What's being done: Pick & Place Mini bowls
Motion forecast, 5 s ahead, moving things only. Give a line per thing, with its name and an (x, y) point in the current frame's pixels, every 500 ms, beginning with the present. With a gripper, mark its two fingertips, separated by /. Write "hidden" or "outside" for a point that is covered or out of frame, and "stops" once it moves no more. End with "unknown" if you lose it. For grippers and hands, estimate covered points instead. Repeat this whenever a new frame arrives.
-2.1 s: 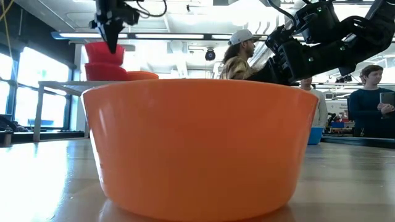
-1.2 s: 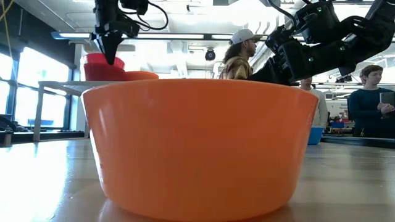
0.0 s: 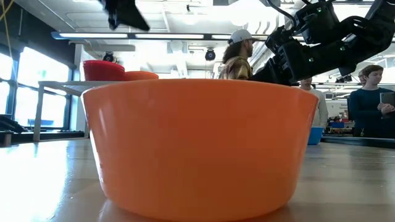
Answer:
blue mini bowl: (310, 136) (310, 136) (310, 136) (310, 136) (311, 136) (310, 132) (307, 122) hidden hidden hidden (196, 80)
robot's left gripper: (150, 30)/(150, 30) (166, 35)/(166, 35) (164, 40)/(164, 40) (164, 39)/(164, 39) (164, 38)/(164, 38) (163, 39)/(163, 39) (161, 47)/(161, 46) (159, 53)/(159, 53) (168, 61)/(164, 60) (178, 69)/(171, 72) (181, 77)/(172, 83)
robot's right gripper: (239, 86)/(239, 86) (248, 86)/(248, 86) (308, 103)/(315, 104) (323, 116)/(333, 116) (317, 128)/(324, 129) (316, 130)/(317, 130) (305, 119)/(305, 119) (266, 105)/(266, 105) (224, 99)/(224, 99) (215, 93)/(215, 93) (209, 87)/(209, 88)

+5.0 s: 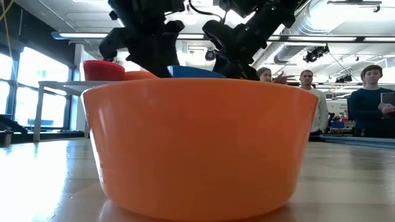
blue mini bowl: (196, 80) (193, 76) (169, 65) (150, 38) (136, 26) (106, 44) (101, 61) (99, 68) hidden hidden hidden
robot's left gripper: (181, 77)/(172, 83) (170, 83)/(170, 84) (159, 70)/(159, 70) (148, 31)/(148, 31) (143, 19)/(143, 19) (116, 44)/(116, 44) (110, 62)/(110, 62) (109, 65)/(109, 65) (110, 69)/(111, 68) (107, 68)/(111, 67) (124, 39)/(124, 39)
robot's right gripper: (209, 87)/(209, 88) (201, 80)/(202, 81) (223, 64)/(225, 68) (242, 77)/(242, 77) (243, 78)/(243, 78) (243, 75)/(243, 75) stops

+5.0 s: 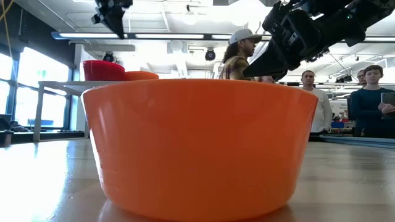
red mini bowl: hidden hidden hidden hidden hidden hidden hidden hidden (208, 90) (201, 85) (196, 79)
robot's left gripper: (124, 39)/(124, 39) (150, 39)/(150, 38) (159, 30)/(159, 30) (157, 36)/(157, 36) (157, 38)/(157, 38) (157, 38)/(157, 38) (157, 38)/(157, 38) (156, 43)/(156, 43) (152, 49)/(152, 48) (173, 52)/(165, 53) (176, 68)/(169, 72)
robot's right gripper: (243, 74)/(243, 74) (242, 75)/(242, 75) (246, 93)/(248, 94) (239, 108)/(245, 110) (234, 126)/(240, 128) (231, 131)/(233, 131) (231, 130)/(231, 131) (238, 98)/(238, 98) (223, 89)/(223, 89) (215, 88)/(215, 88) (208, 81)/(208, 81)

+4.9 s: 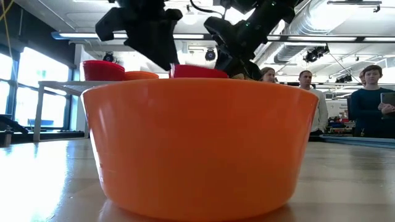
red mini bowl: (198, 80) (189, 75) (178, 73) (158, 41) (122, 31) (107, 53) (102, 62) (102, 67) stops
robot's left gripper: (178, 67)/(170, 71) (170, 72)/(166, 73) (165, 75)/(165, 75) (151, 40)/(151, 40) (125, 24)/(125, 24) (114, 47)/(114, 47) (107, 57)/(107, 57) (105, 56)/(106, 55) (123, 30)/(123, 28) (150, 20)/(150, 20) (154, 52)/(154, 51)
robot's right gripper: (211, 84)/(211, 84) (203, 75)/(203, 75) (203, 55)/(206, 60) (230, 66)/(230, 66) (235, 76)/(235, 76) (235, 75)/(235, 75) (234, 74)/(234, 74) (233, 73)/(233, 73) (235, 71)/(235, 71) (253, 89)/(253, 89) (254, 88)/(254, 88)

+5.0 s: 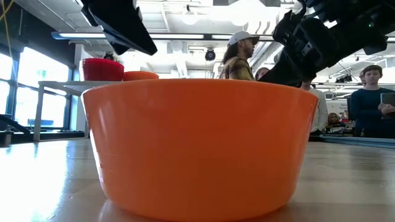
orange mini bowl: (199, 148) (179, 146) (159, 143) (139, 141) (117, 132) (107, 133) (105, 134) (104, 134) (104, 134) (98, 133) (126, 70)
robot's left gripper: (154, 52)/(154, 51) (162, 79)/(161, 63) (149, 127)/(150, 116) (140, 118)/(140, 118) (119, 110)/(119, 110) (97, 121)/(97, 121) (97, 122)/(98, 123) (109, 89)/(105, 87) (101, 111)/(90, 113) (86, 134)/(82, 136) (111, 72)/(111, 72)

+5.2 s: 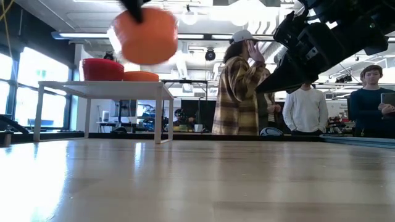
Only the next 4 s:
orange mini bowl: (144, 36) (146, 44) (144, 57) (141, 70) (141, 74) (141, 77) stops
robot's left gripper: (140, 30)/(140, 30) (156, 37)/(156, 37) (149, 61)/(149, 61) (148, 67)/(149, 67) (143, 66)/(145, 67) (167, 47)/(167, 47) (173, 52)/(173, 52) (143, 53)/(143, 53) (118, 52)/(118, 52)
robot's right gripper: (257, 91)/(257, 91) (257, 91)/(257, 91) (257, 91)/(257, 91) (257, 91)/(257, 91) (257, 91)/(257, 91) (259, 94)/(259, 94) (267, 76)/(267, 76) (293, 53)/(293, 53) (300, 58)/(300, 58)

